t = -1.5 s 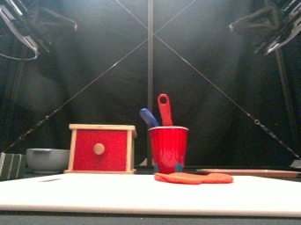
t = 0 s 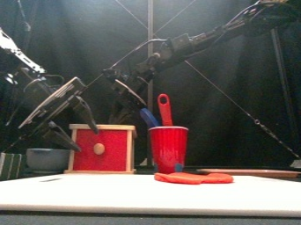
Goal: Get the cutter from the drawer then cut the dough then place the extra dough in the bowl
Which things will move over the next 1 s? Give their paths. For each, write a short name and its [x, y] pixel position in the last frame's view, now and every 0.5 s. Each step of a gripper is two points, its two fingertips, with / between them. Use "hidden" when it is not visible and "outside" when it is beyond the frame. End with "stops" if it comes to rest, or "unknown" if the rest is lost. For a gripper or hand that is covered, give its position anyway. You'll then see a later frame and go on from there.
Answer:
left gripper: [97, 133]/[80, 151] [103, 142]/[88, 157] [105, 146]/[94, 155]

